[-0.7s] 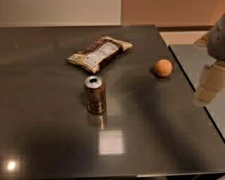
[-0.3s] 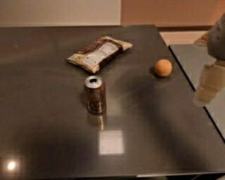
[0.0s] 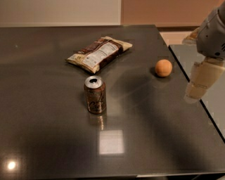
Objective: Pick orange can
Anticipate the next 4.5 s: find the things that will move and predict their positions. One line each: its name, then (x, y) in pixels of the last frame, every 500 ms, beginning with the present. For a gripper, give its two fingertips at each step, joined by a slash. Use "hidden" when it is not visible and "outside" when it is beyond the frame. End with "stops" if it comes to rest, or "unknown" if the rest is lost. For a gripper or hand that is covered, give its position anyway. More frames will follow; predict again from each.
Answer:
orange can: (95, 95) (95, 95) (95, 95) (95, 95) (95, 95) (95, 95) (95, 95) (94, 93) (94, 88) (96, 72)
robot gripper: (189, 101)/(183, 42) (167, 95)/(160, 40) (148, 96)/(142, 44) (130, 99)/(126, 51) (113, 103)/(110, 58) (107, 104)/(104, 65) (101, 105)/(98, 73) (97, 100)/(95, 84) (98, 95)/(96, 78) (102, 80)/(98, 60)

